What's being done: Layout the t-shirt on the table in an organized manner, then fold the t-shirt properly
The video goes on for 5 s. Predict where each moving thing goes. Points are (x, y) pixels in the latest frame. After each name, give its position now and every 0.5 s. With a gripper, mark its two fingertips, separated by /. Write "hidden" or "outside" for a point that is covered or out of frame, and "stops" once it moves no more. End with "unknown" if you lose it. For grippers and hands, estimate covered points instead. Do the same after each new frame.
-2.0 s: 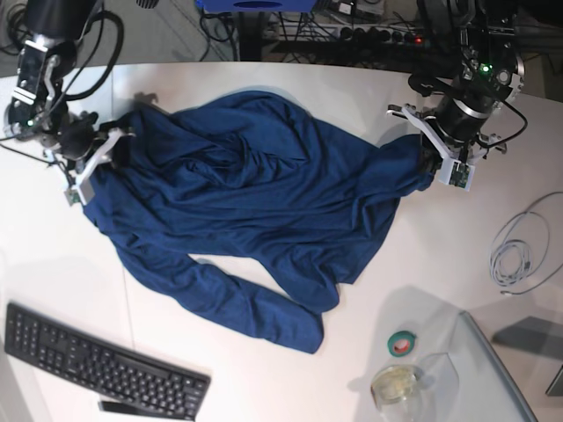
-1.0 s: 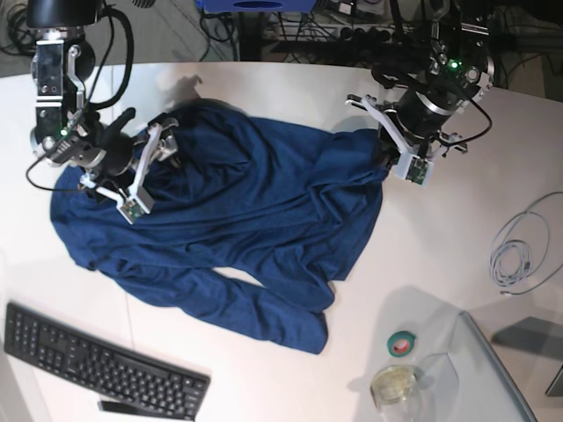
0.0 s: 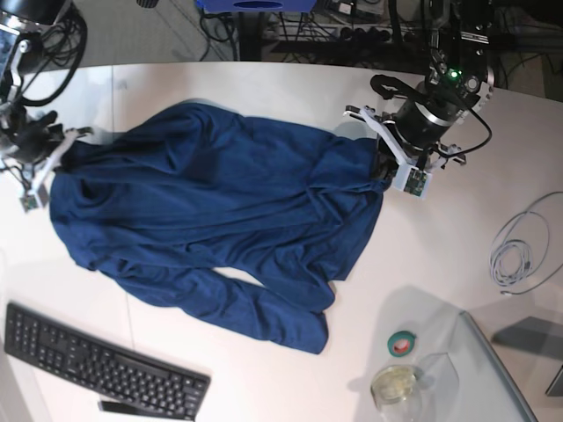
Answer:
blue t-shirt: (225, 218) (207, 207) (207, 207) (206, 206) (205, 205) (202, 210) (186, 233) (174, 245) (189, 230) (189, 258) (189, 286)
robot's left gripper: (374, 173)/(373, 173) (342, 162)/(340, 161) (342, 162)/(340, 161) (346, 161)/(344, 160) (346, 157)/(345, 156) (347, 159)/(345, 159) (344, 274)/(342, 273) (309, 366)/(307, 366) (367, 151)/(365, 150) (349, 138)/(348, 137) (338, 373)/(336, 373)
robot's right gripper: (66, 173)/(66, 173) (25, 155)/(22, 155) (60, 129)/(32, 115) (104, 123)/(81, 107) (116, 128)/(96, 111) (93, 121)/(92, 120) outside outside outside (0, 143)/outside outside

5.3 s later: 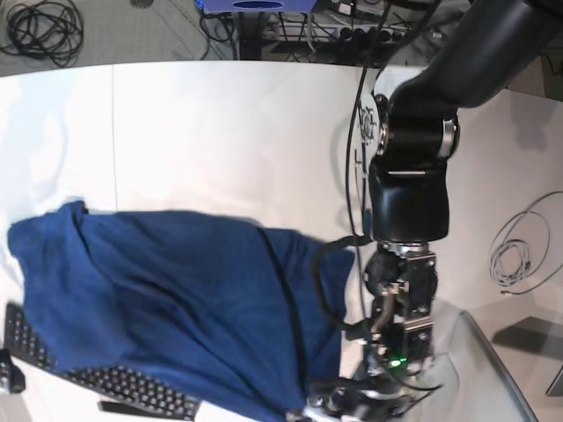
blue t-shirt: (189, 303) (186, 298) (183, 295) (183, 295) (183, 295) (187, 276) (194, 249) (199, 231) (203, 227) (206, 222) (211, 225)
robot's left gripper: outside (389, 283)/(337, 291) (367, 223)/(321, 230) (379, 217)/(340, 227) (354, 235)/(314, 245) (324, 256)/(311, 261) (367, 235)/(366, 235) (382, 191)/(382, 191) (397, 164)/(372, 167) (422, 165)/(395, 172) (430, 165)/(404, 172)
robot's right gripper: (21, 393)/outside (17, 272)/outside (38, 271)/(19, 241) (19, 249)/(5, 215) (37, 233)/(36, 231) (39, 231)/(39, 230) (20, 185)/(19, 184) (19, 156)/(10, 149) (37, 171)/(8, 169) (58, 150)/(48, 149) (23, 182)/(22, 182)

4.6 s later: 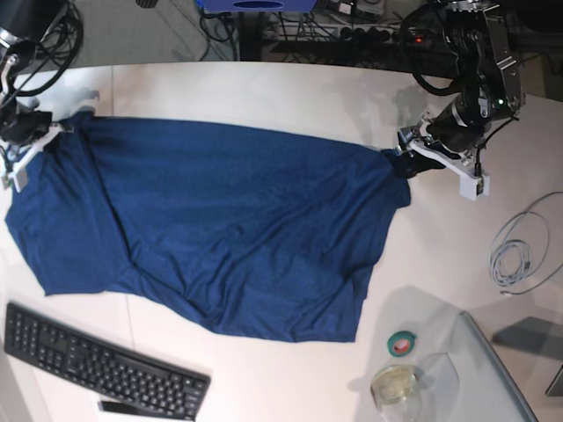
blue t-shirt: (207, 222) (212, 226) (213, 229) (208, 228) (203, 225) (201, 224) (201, 224) (201, 223) (199, 244) (202, 257) (201, 258)
robot's left gripper: (426, 165)/(400, 172) (430, 165)/(404, 173) (433, 166)/(407, 173) (433, 171)/(407, 179) (432, 167)/(406, 175) (438, 170)/(412, 178) (414, 147)/(388, 154) (389, 153)/(389, 153) (390, 210)/(389, 210) (373, 268)/(373, 268) (387, 259)/(371, 267)
robot's right gripper: (51, 153)/(50, 153) (25, 201)/(24, 201) (7, 268)/(6, 268) (51, 386)/(50, 387) (101, 420)/outside (31, 230)/outside (39, 164)/(12, 144) (46, 145)/(45, 145) (17, 196)/(16, 195) (38, 254)/(37, 253) (55, 223)/(26, 211)

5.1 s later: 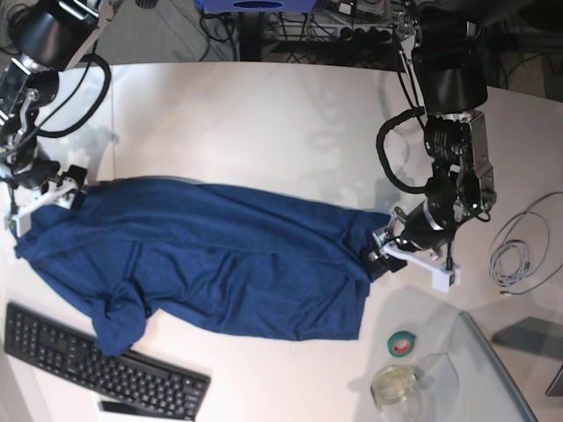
blue t-shirt: (201, 258) (201, 258) (201, 258) (200, 257) (196, 254) (193, 249) (197, 251) (199, 252) (199, 252) (192, 248) (177, 236)
robot's left gripper: (393, 257)/(371, 267) (431, 209)/(407, 220) (447, 203)/(425, 215) (471, 176)/(450, 189) (493, 167)/(472, 179) (483, 169)/(463, 182) (488, 160)/(468, 172) (491, 158)/(471, 170) (491, 157)/(471, 169) (451, 168)/(427, 175) (283, 269)/(255, 267)
robot's right gripper: (72, 210)/(44, 198) (81, 207)/(69, 201) (63, 186)/(62, 185) (99, 193)/(87, 187) (67, 186)/(67, 185) (107, 226)/(107, 226) (160, 284)/(148, 283) (136, 258)/(108, 256) (128, 238)/(125, 238) (97, 210)/(94, 210) (90, 180)/(87, 180)

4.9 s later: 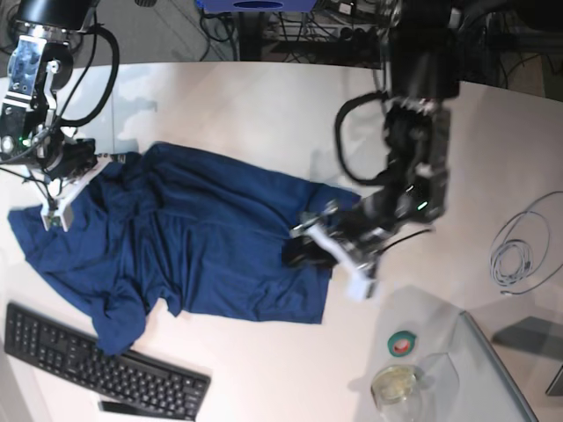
blue t-shirt: (178, 236) (176, 236) (183, 238) (190, 238) (195, 239) (195, 239) (195, 239) (196, 236) (194, 232) (190, 224) (192, 223)
robot's left gripper: (315, 259)/(287, 257) (274, 248)/(248, 246) (323, 245)/(297, 241) (319, 259)/(293, 253) (359, 225)/(332, 218) (364, 211)/(337, 203) (360, 203)/(333, 196) (380, 201)/(353, 194) (381, 203)/(354, 194) (383, 203)/(356, 194) (412, 217)/(384, 212)
robot's right gripper: (90, 181)/(87, 181) (77, 176)/(75, 176) (58, 160)/(57, 159) (96, 200)/(94, 200) (151, 251)/(135, 251) (166, 199)/(128, 202) (149, 190)/(149, 190) (112, 162)/(111, 162) (62, 129)/(62, 129) (11, 103)/(11, 103) (53, 158)/(53, 158)

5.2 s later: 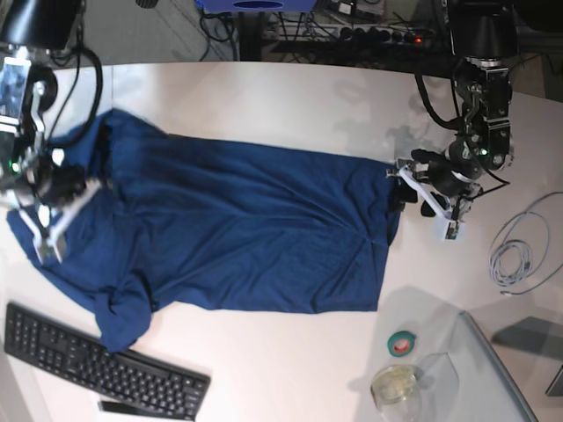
robot's left gripper: (419, 211)/(391, 206) (417, 203)/(389, 198) (423, 191)/(395, 185) (422, 190)/(394, 184) (422, 184)/(395, 178) (422, 186)/(394, 180) (440, 190)/(412, 187) (514, 174)/(490, 181) (499, 162)/(476, 170) (485, 154)/(485, 155) (479, 146)/(479, 147)
robot's right gripper: (78, 209)/(78, 209) (192, 253)/(192, 253) (119, 190)/(88, 188) (126, 167)/(97, 163) (114, 163)/(113, 163) (71, 163)/(70, 163) (16, 177)/(15, 177) outside (31, 247)/(30, 246) (213, 297)/(198, 299) (64, 267)/(42, 252)

